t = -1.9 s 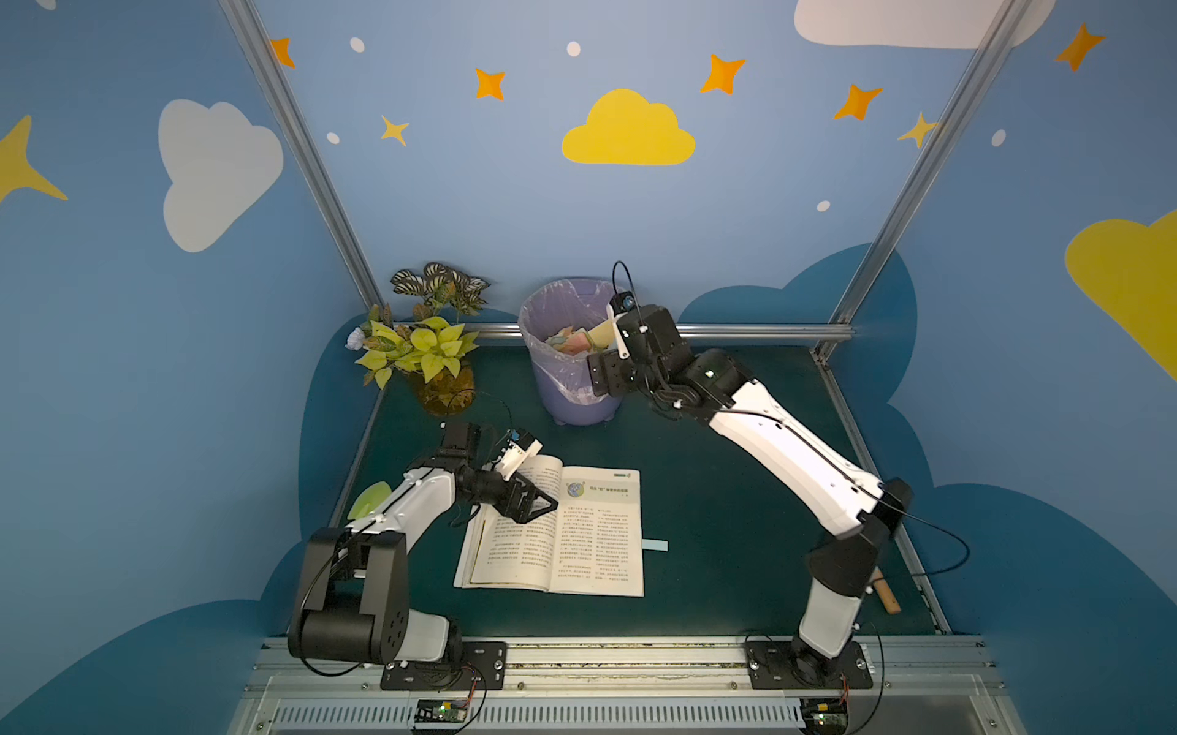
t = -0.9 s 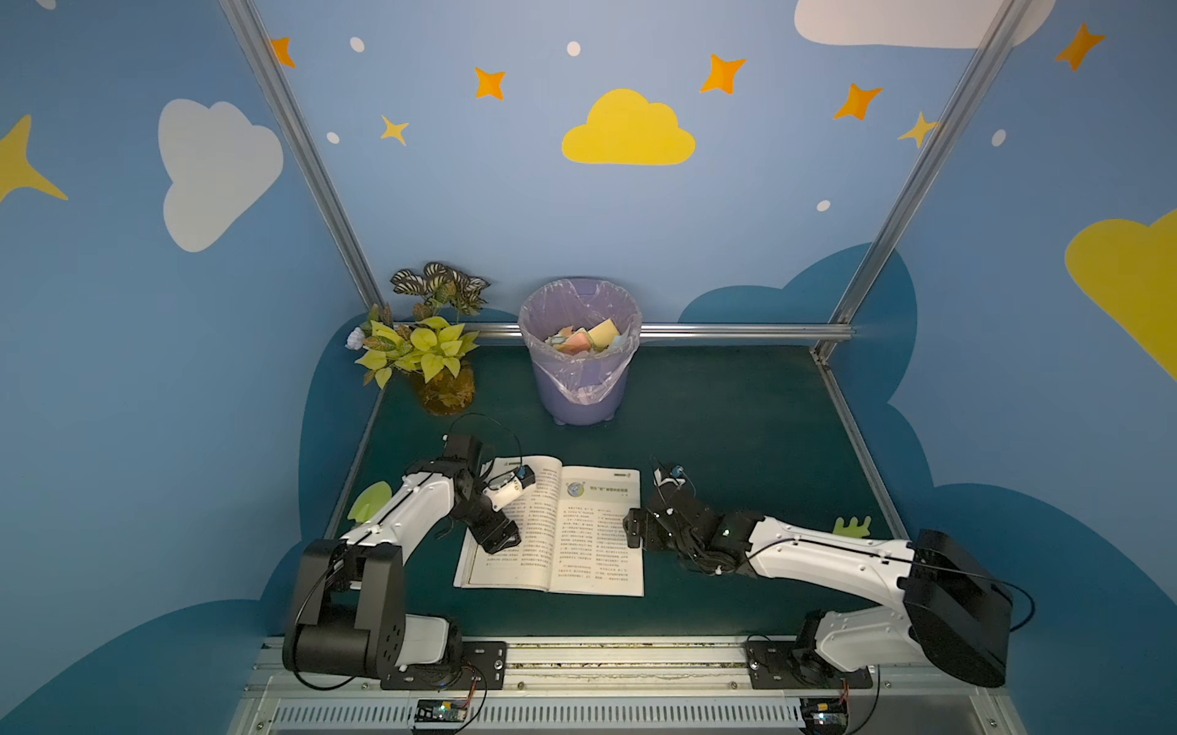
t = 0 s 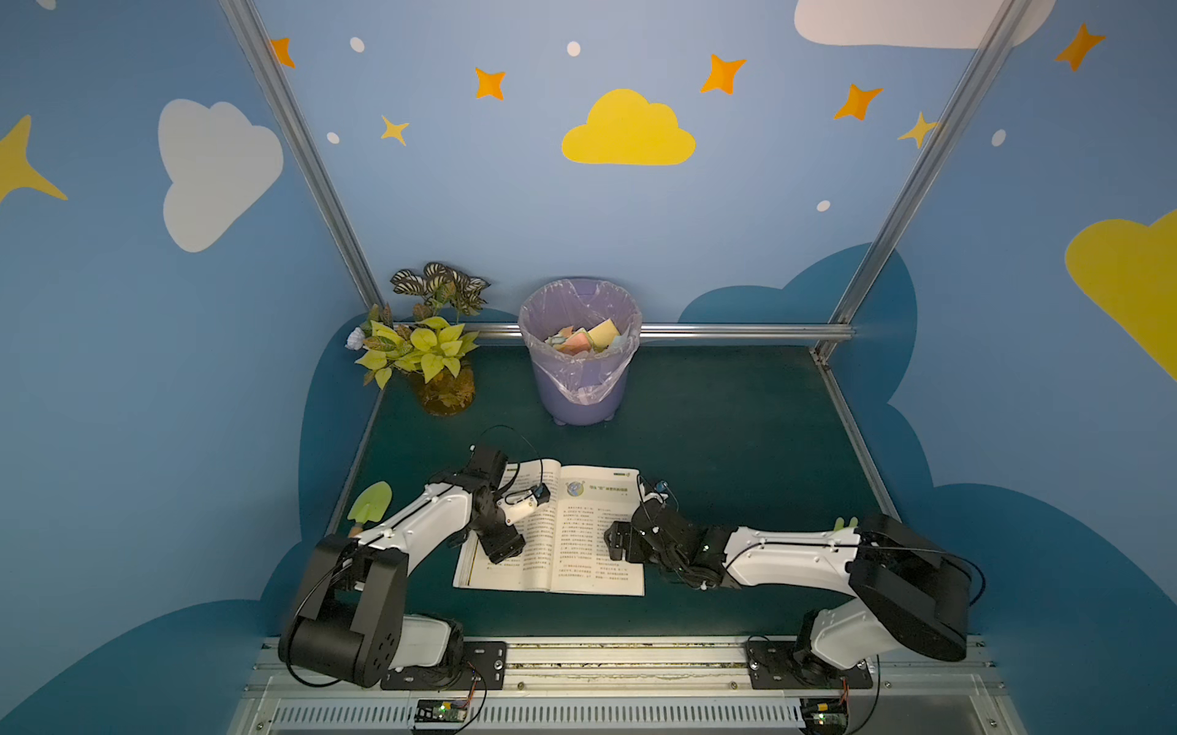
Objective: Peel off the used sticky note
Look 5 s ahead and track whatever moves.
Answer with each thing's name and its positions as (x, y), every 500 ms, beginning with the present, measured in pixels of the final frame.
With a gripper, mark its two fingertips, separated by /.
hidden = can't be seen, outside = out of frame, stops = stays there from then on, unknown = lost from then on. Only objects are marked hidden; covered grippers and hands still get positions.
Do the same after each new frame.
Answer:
robot's left gripper: (505, 524)/(519, 552) (508, 524)/(521, 552) (510, 524)/(524, 552) (511, 524)/(524, 552) (511, 524)/(525, 552) (511, 524)/(525, 551) (512, 523)/(526, 551) (512, 520)/(527, 548) (497, 513)/(515, 538) (469, 482)/(490, 502) (472, 475)/(493, 497)
robot's right gripper: (606, 535)/(644, 537) (601, 542)/(639, 542) (589, 539)/(627, 538) (597, 544)/(632, 547) (585, 540)/(611, 545) (577, 541)/(602, 542) (577, 542)/(606, 538) (556, 540)/(587, 534) (520, 544)/(556, 532) (486, 553)/(525, 536) (510, 567)/(549, 549)

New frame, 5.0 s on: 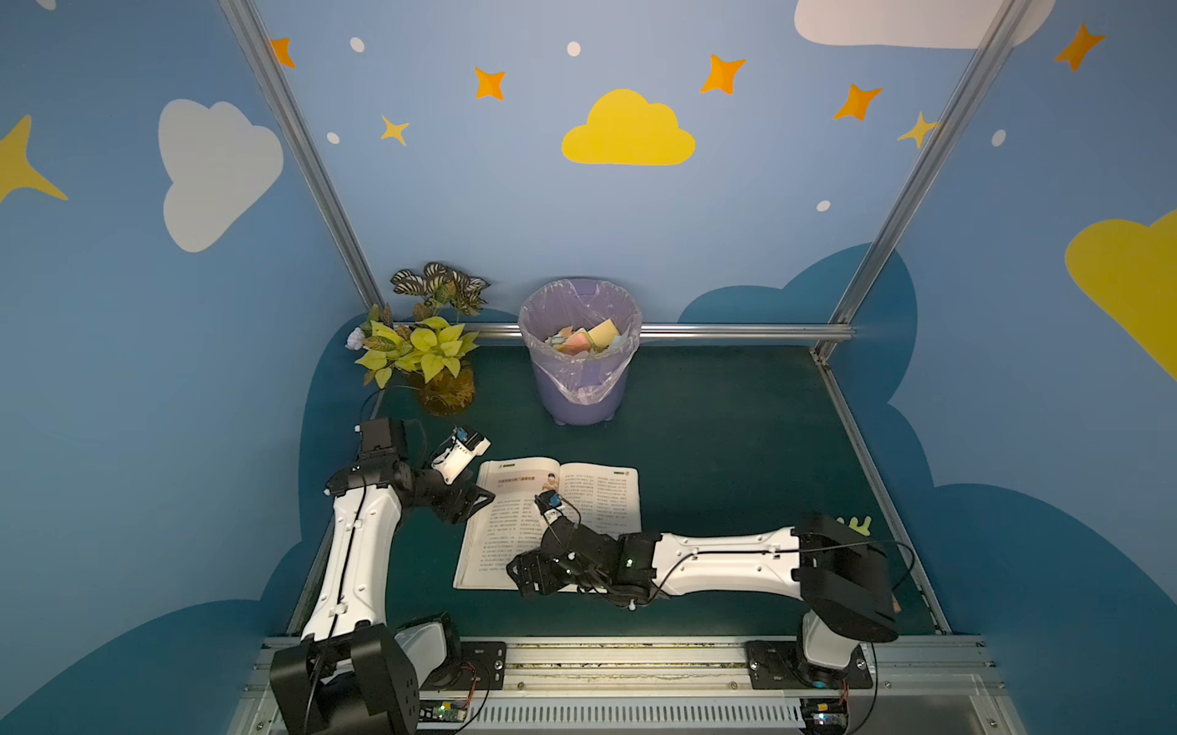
light blue sticky note: hidden hidden hidden (644, 542) (642, 541) (636, 553) (647, 552) (661, 505) (651, 424) (625, 348) (608, 320)
robot's left gripper: (472, 475)/(493, 497) (546, 496)/(558, 527) (592, 507)/(601, 537) (607, 497)/(615, 522) (613, 497)/(620, 521) (613, 497)/(620, 518) (612, 497)/(619, 518) (562, 470)/(574, 490) (527, 479)/(548, 499) stops
robot's right gripper: (510, 567)/(549, 549) (635, 527)/(675, 528) (654, 535)/(679, 542) (650, 537)/(662, 539) (649, 530)/(649, 530) (640, 541)/(640, 541) (649, 545)/(649, 545) (667, 499)/(667, 499) (668, 407)/(668, 407) (627, 328)/(627, 328) (616, 298)/(616, 298)

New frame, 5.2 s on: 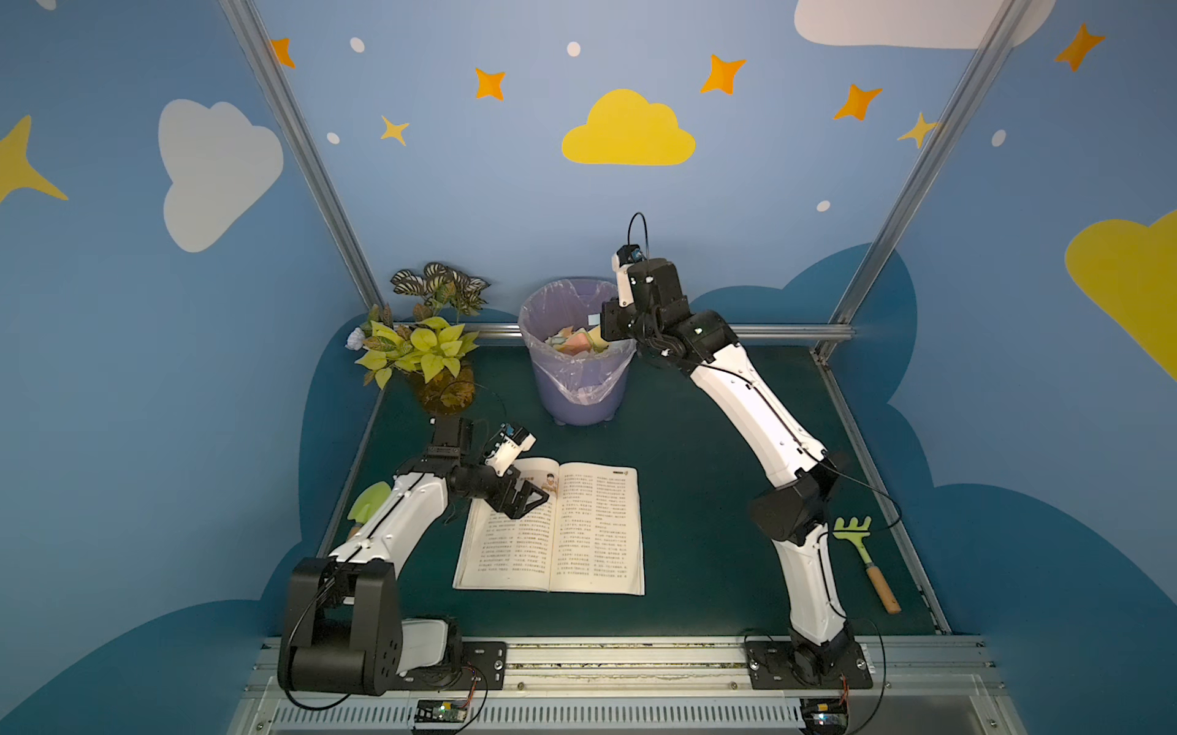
light blue sticky note: (603, 320) (579, 335) (561, 340) hidden hidden hidden (566, 338) stops
robot's left gripper: (520, 474)/(546, 496) (521, 474)/(547, 496) (522, 474)/(547, 497) (522, 474)/(547, 497) (522, 474)/(548, 497) (517, 477)/(543, 501) (479, 488)/(505, 514) (470, 504)/(489, 526) (471, 513)/(485, 532) stops
robot's right gripper: (606, 308)/(606, 308) (583, 322)/(602, 318) (554, 336)/(591, 323) (556, 352)/(594, 339) (561, 355)/(601, 342) (581, 354)/(625, 341) (648, 445)/(692, 438) (642, 498)/(679, 504) (618, 504)/(645, 513) (605, 510)/(618, 521) (608, 510)/(614, 514)

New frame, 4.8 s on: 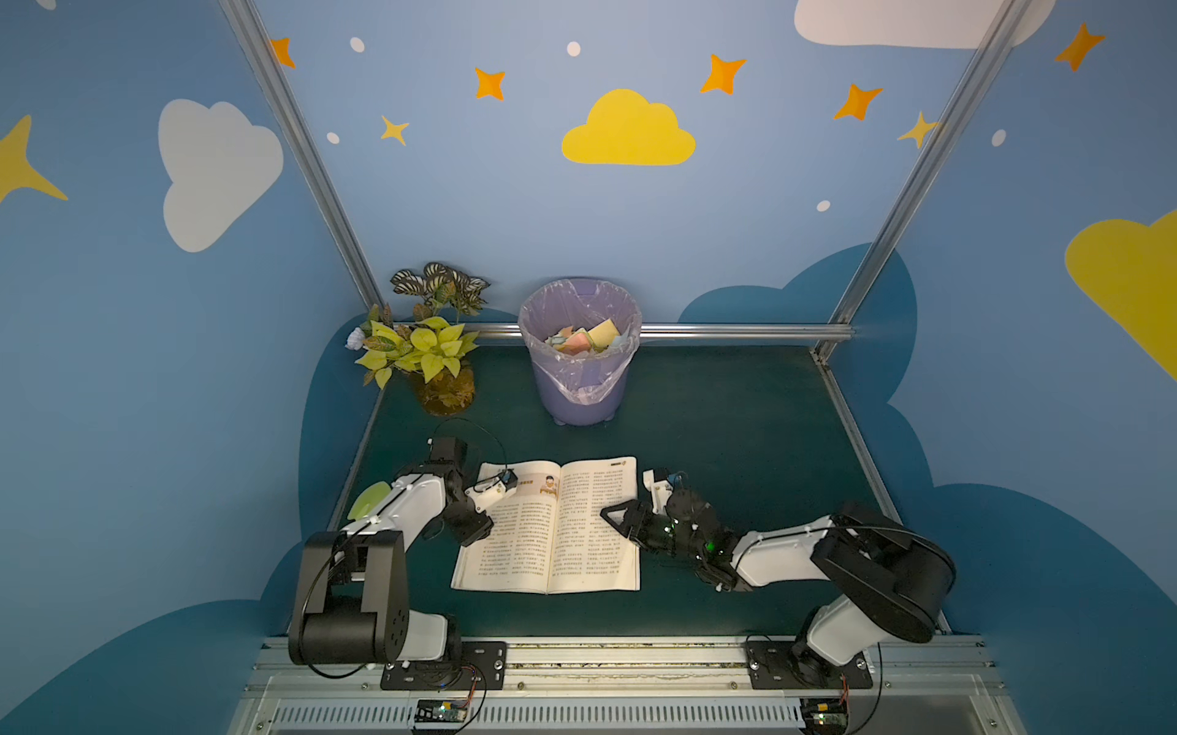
magazine: (550, 526) (552, 526) (585, 532) (610, 526) (612, 529) (609, 531) (609, 531) (606, 523) (608, 515) (640, 505) (684, 495)
robot's left gripper: (475, 517)/(486, 535) (478, 517)/(490, 536) (506, 527)/(516, 549) (524, 531)/(535, 559) (522, 531)/(533, 558) (534, 521)/(545, 547) (553, 521)/(561, 544) (554, 520)/(561, 541) (553, 521)/(560, 541) (543, 515)/(553, 539) (530, 515)/(542, 536)
robot's right gripper: (602, 513)/(611, 520) (619, 521)/(619, 521) (655, 523)/(656, 523) (680, 513)/(681, 513) (575, 516)/(605, 509) (602, 508)/(639, 504) (646, 530)/(674, 539) (634, 515)/(650, 526) (623, 519)/(625, 521) (643, 522)/(645, 522) (705, 496)/(707, 495)

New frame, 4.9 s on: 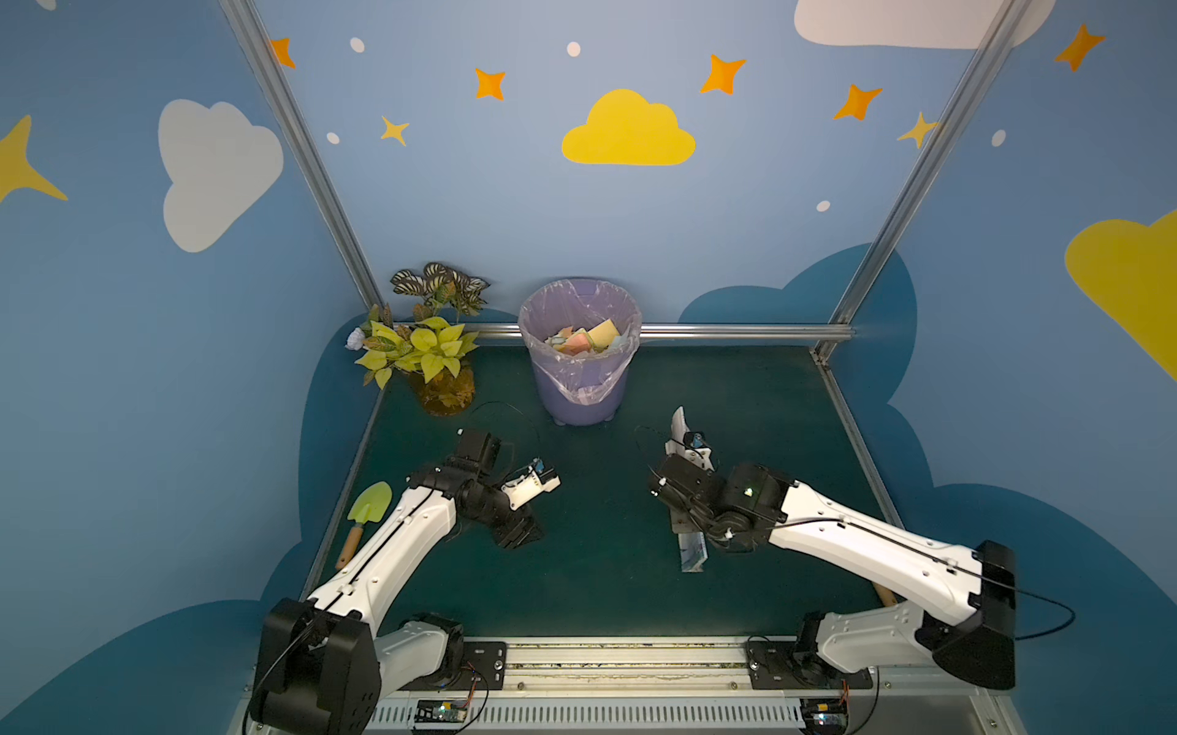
magazine: (690, 492) (668, 502) (645, 510) (626, 514) (623, 514) (616, 516) stops
robot's left gripper: (532, 513)/(544, 535) (521, 507)/(535, 526) (512, 502)/(526, 521) (513, 501)/(527, 522) (528, 509)/(542, 531) (531, 507)/(546, 529) (531, 508)/(546, 530) (515, 483)/(544, 509) (498, 452)/(535, 472) (495, 455)/(532, 474) (485, 436)/(525, 449)
robot's right gripper: (690, 501)/(692, 501) (683, 503)/(684, 502) (616, 524)/(617, 523) (574, 530)/(603, 525) (641, 506)/(678, 512) (626, 529)/(660, 530) (638, 485)/(647, 486) (645, 487)/(674, 492) (755, 461)/(802, 470) (796, 467)/(842, 486) (767, 450)/(811, 458)

